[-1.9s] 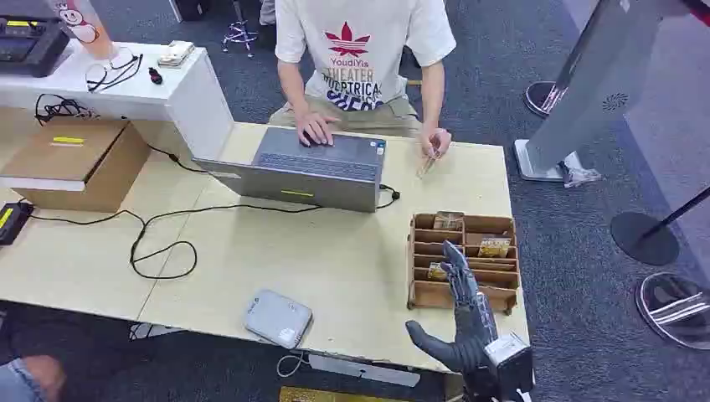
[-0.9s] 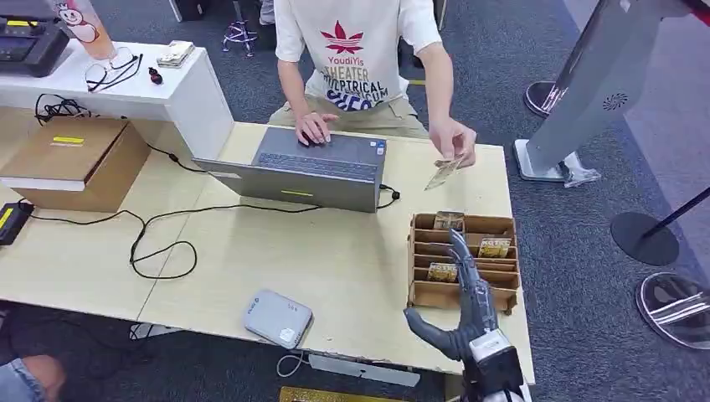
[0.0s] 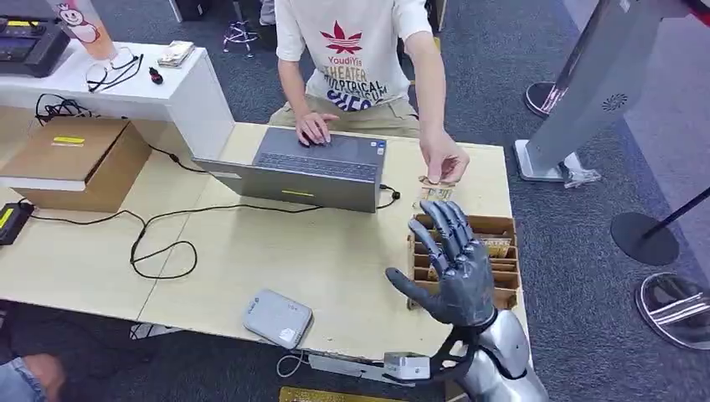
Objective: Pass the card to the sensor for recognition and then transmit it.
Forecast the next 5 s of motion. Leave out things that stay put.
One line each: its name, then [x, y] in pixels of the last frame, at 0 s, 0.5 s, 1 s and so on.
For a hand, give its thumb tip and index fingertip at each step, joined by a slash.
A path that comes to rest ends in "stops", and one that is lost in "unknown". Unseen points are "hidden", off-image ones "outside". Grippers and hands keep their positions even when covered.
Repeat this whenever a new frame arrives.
yellow printed card: [434, 197] [407, 215] [413, 205] [425, 209] [410, 222] [396, 262] [352, 322] [292, 342] [280, 343] [296, 341] [312, 339]
robot hand: [389, 272]/[412, 222] [396, 235]/[407, 182] [406, 222]/[402, 184] [414, 211]/[408, 201] [412, 214]/[406, 204] [405, 245]/[397, 237] [353, 300]/[345, 291] [288, 323]/[282, 311] [274, 327]/[271, 312] [290, 325]/[286, 312] [305, 323]/[301, 312]
human hand on the left: [336, 117]/[328, 141] [336, 117]/[328, 140] [336, 117]/[328, 140] [337, 117]/[328, 139] [337, 117]/[327, 139] [336, 118]/[326, 138] [335, 121]/[324, 139] [335, 123]/[323, 138] [336, 124]/[325, 140] [325, 129]/[313, 146] [313, 134]/[300, 152]
human hand on the right: [434, 181]/[447, 181] [417, 189]/[429, 193] [417, 184]/[430, 189] [420, 192]/[434, 189] [462, 190]/[472, 187] [453, 183]/[465, 183] [451, 200]/[462, 199] [444, 203]/[459, 207] stops

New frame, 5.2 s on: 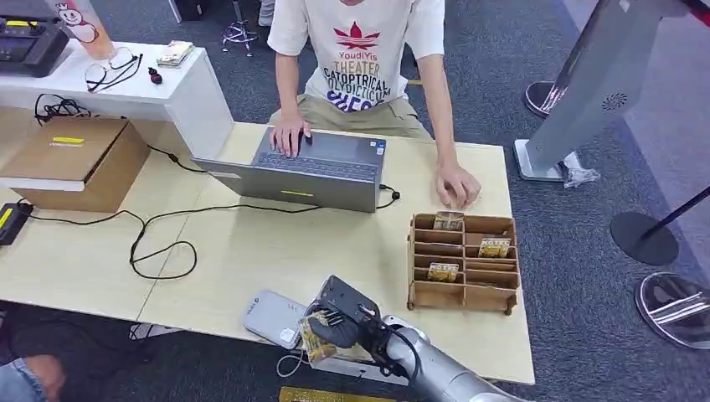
yellow printed card: [318, 338] [317, 335] [305, 336] [300, 331] [305, 318] [304, 320] [304, 334] [300, 302] [297, 269] [354, 197] [442, 114]
robot hand: [312, 322]/[307, 312] [311, 319]/[306, 310] [298, 321]/[295, 310] [294, 314]/[292, 303] [301, 302]/[296, 292] [297, 306]/[294, 297] [297, 319]/[294, 309] [298, 284]/[294, 274] [298, 250]/[295, 240] [362, 180]/[359, 169] [452, 104]/[452, 90]
human hand on the right: [447, 203]/[458, 207] [447, 203]/[459, 207] [447, 203]/[459, 207] [447, 203]/[459, 207] [447, 203]/[459, 207] [447, 203]/[459, 207] [446, 203]/[457, 207] [446, 203]/[457, 207] [446, 203]/[457, 207] [430, 179]/[437, 191] [401, 124]/[398, 152]

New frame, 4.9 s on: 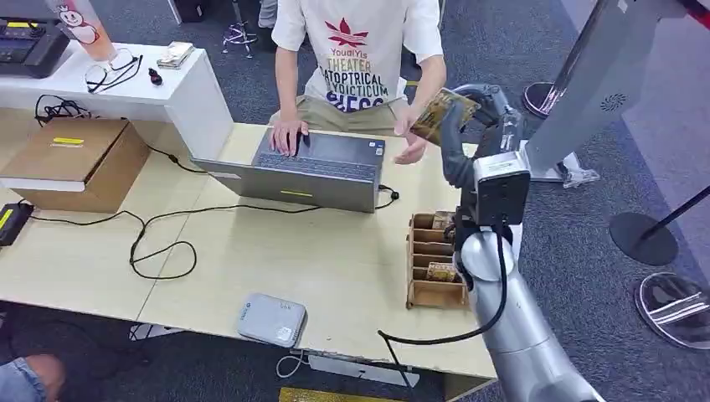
yellow printed card: [443, 117] [439, 103] [425, 142] [420, 150] [418, 154] [420, 154] [424, 153] [427, 152] [431, 152] stops
robot hand: [455, 105]/[455, 92] [439, 99]/[438, 83] [424, 138]/[424, 124] [419, 146]/[421, 132] [417, 149]/[418, 135] [415, 152]/[429, 131] [410, 159]/[459, 121] [405, 166]/[489, 110] [430, 182]/[530, 130] [463, 201]/[575, 159] [483, 240]/[575, 197]
human hand on the right: [398, 130]/[396, 160] [412, 101]/[404, 120] [416, 120]/[374, 145] [410, 135]/[379, 153] [407, 143]/[386, 159] [409, 144]/[397, 162] [417, 144]/[411, 163] [426, 144]/[424, 164] [428, 145]/[431, 162] [429, 147]/[435, 159] [430, 149]/[436, 158]

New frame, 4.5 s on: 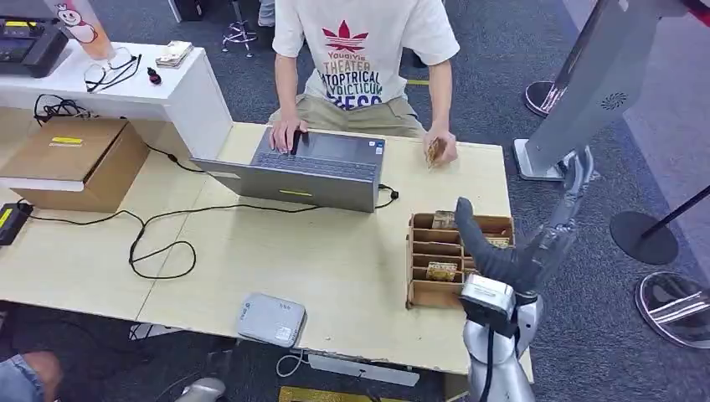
robot hand: [463, 201]/[575, 159] [483, 240]/[575, 197] [503, 280]/[576, 235] [504, 298]/[555, 253] [493, 302]/[520, 258] [485, 304]/[493, 264] [492, 300]/[498, 273] [501, 304]/[506, 285] [509, 306]/[512, 291] [508, 310]/[513, 281] [507, 308]/[513, 274]
human hand on the left: [306, 130]/[290, 150] [306, 130]/[290, 150] [305, 130]/[290, 150] [312, 129]/[299, 150] [323, 126]/[314, 150] [331, 124]/[325, 148] [330, 122]/[322, 142] stops

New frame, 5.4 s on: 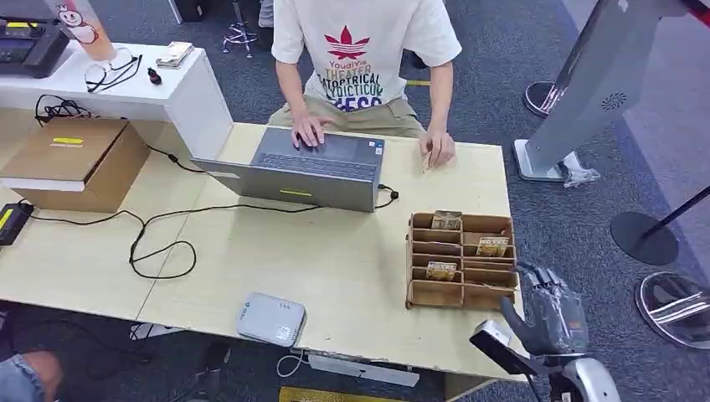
yellow hotel card: [495, 287] [495, 287] [494, 286] [493, 281] [491, 277] [494, 252] [503, 197] [466, 153] [415, 135] [404, 150] [441, 156]
robot hand: [505, 300]/[513, 268] [499, 294]/[505, 270] [498, 293]/[499, 278] [500, 285]/[500, 272] [502, 278]/[500, 266] [505, 250]/[503, 238] [511, 193]/[509, 179] [460, 157]/[461, 141] [396, 152]/[395, 129] [357, 192]/[349, 145] [354, 232]/[361, 159]
human hand on the right: [425, 153]/[433, 162] [425, 153]/[433, 162] [425, 153]/[433, 162] [425, 153]/[433, 162] [425, 153]/[433, 162] [427, 157]/[436, 165] [431, 165]/[445, 172] [430, 150]/[443, 159] [413, 139]/[420, 151] [409, 145]/[409, 156] [441, 151]/[445, 160]

